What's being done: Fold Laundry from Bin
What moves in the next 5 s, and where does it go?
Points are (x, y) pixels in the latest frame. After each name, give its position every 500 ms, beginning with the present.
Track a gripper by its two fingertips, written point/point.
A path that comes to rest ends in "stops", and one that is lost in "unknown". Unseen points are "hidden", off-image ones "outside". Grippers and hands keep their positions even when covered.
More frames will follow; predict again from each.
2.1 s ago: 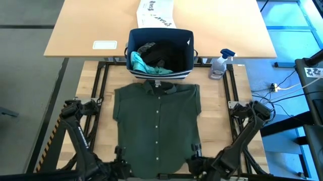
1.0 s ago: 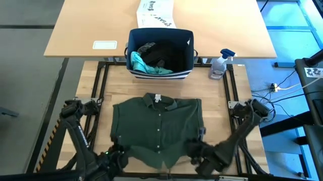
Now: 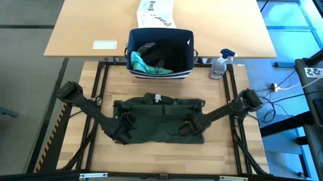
robot's left gripper: (132, 106)/(132, 106) (132, 100)/(132, 101) (132, 98)/(133, 101) (131, 105)/(132, 108) (132, 111)/(132, 114) (135, 114)/(135, 118) (135, 116)/(136, 120) (132, 116)/(133, 120) (134, 118)/(134, 121) (132, 116)/(132, 119) (118, 105)/(120, 108)
robot's right gripper: (193, 107)/(193, 107) (191, 104)/(191, 103) (192, 100)/(195, 95) (192, 96)/(196, 92) (192, 97)/(196, 93) (189, 97)/(192, 92) (181, 107)/(183, 101) (202, 102)/(204, 96) (193, 106)/(195, 101) (199, 106)/(201, 101) (183, 116)/(186, 111)

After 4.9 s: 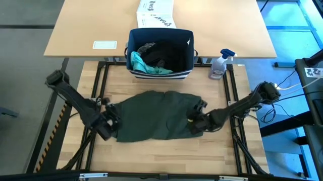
robot's left gripper: (121, 106)/(123, 110) (119, 108)/(121, 110) (123, 106)/(125, 109) (123, 106)/(124, 107) (122, 101)/(122, 101) (121, 103)/(122, 104) (122, 105)/(124, 107) (125, 105)/(127, 107) (120, 100)/(123, 103) (121, 106)/(123, 109) (123, 106)/(124, 108)
robot's right gripper: (185, 114)/(188, 108) (180, 118)/(183, 114) stops

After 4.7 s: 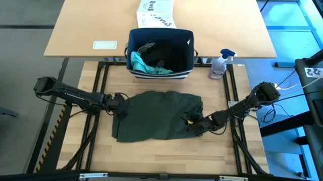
dark green button-up shirt: (158, 117) (156, 115) (154, 113) (153, 112) (154, 113) stops
robot's left gripper: (122, 107)/(124, 109) (123, 105)/(124, 106) (118, 98)/(118, 98) (117, 92)/(117, 92) (115, 99)/(115, 99) (118, 100)/(118, 100) (120, 99)/(123, 102) (130, 93)/(132, 97) (133, 91)/(135, 95) (133, 94)/(135, 97) (133, 94)/(133, 94)
robot's right gripper: (181, 117)/(183, 112) (181, 117)/(184, 112) (184, 114)/(187, 109) (185, 108)/(187, 103) (194, 115)/(195, 109) (191, 114)/(192, 108) (188, 114)/(191, 107) (186, 104)/(189, 97) (185, 98)/(189, 92) (184, 100)/(188, 94) (184, 99)/(186, 96)

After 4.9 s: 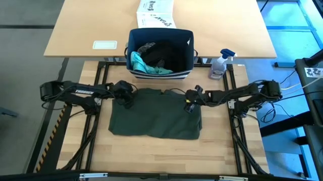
dark green button-up shirt: (156, 114) (156, 113) (155, 111) (155, 108) (155, 104) (155, 103) (155, 104) (155, 106) (161, 115) stops
robot's left gripper: (133, 94)/(133, 94) (133, 93)/(133, 94) (132, 91)/(132, 92) (132, 90)/(132, 90) (130, 84)/(130, 84) (130, 84)/(131, 87) (133, 102)/(133, 105) (121, 122)/(121, 125) (122, 135)/(122, 138) (134, 127)/(134, 131) (133, 117)/(133, 124)
robot's right gripper: (184, 100)/(186, 96) (184, 101)/(185, 99) (184, 97)/(184, 97) (186, 94)/(186, 94) (186, 88)/(186, 88) (185, 89)/(186, 88) (177, 112)/(178, 108) (185, 127)/(185, 123) (193, 141)/(194, 137) (183, 137)/(183, 132) (191, 124)/(192, 115)

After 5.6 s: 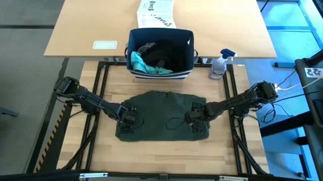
dark green button-up shirt: (162, 117) (162, 117) (162, 117) (161, 117) (161, 112) (160, 105) (160, 108) (159, 117) (161, 138) (162, 124) (165, 122)
robot's left gripper: (130, 116)/(130, 122) (129, 116)/(130, 122) (127, 119)/(127, 120) (126, 120)/(126, 120) (125, 113)/(125, 113) (124, 100)/(124, 100) (124, 94)/(124, 95) (123, 116)/(123, 116) (123, 120)/(123, 120) (123, 113)/(123, 113) (124, 108)/(125, 111)
robot's right gripper: (192, 124)/(192, 115) (195, 121)/(195, 113) (195, 119)/(195, 118) (195, 118)/(195, 118) (198, 111)/(198, 111) (200, 98)/(201, 98) (201, 94)/(201, 94) (199, 119)/(199, 119) (200, 126)/(200, 126) (198, 119)/(198, 119) (200, 118)/(202, 113)

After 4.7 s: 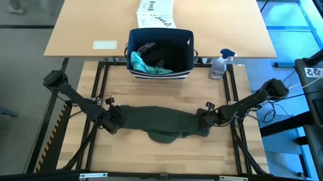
dark green button-up shirt: (164, 122) (166, 121) (167, 122) (166, 122) (166, 122) (165, 121) (164, 121) (163, 121) (159, 119) (157, 119) (154, 118)
robot's left gripper: (122, 110)/(123, 111) (128, 110)/(129, 113) (147, 119)/(147, 122) (151, 117)/(151, 120) (153, 116)/(153, 119) (155, 115)/(155, 118) (161, 117)/(161, 120) (163, 117)/(163, 121) (164, 116)/(164, 120) (143, 117)/(143, 120) (147, 117)/(147, 120)
robot's right gripper: (199, 118)/(200, 116) (199, 121)/(200, 115) (211, 129)/(213, 123) (211, 125)/(215, 122) (205, 124)/(209, 122) (205, 122)/(206, 122) (202, 123)/(202, 123) (193, 118)/(193, 118) (181, 112)/(181, 112) (177, 111)/(177, 111) (154, 109)/(154, 109)

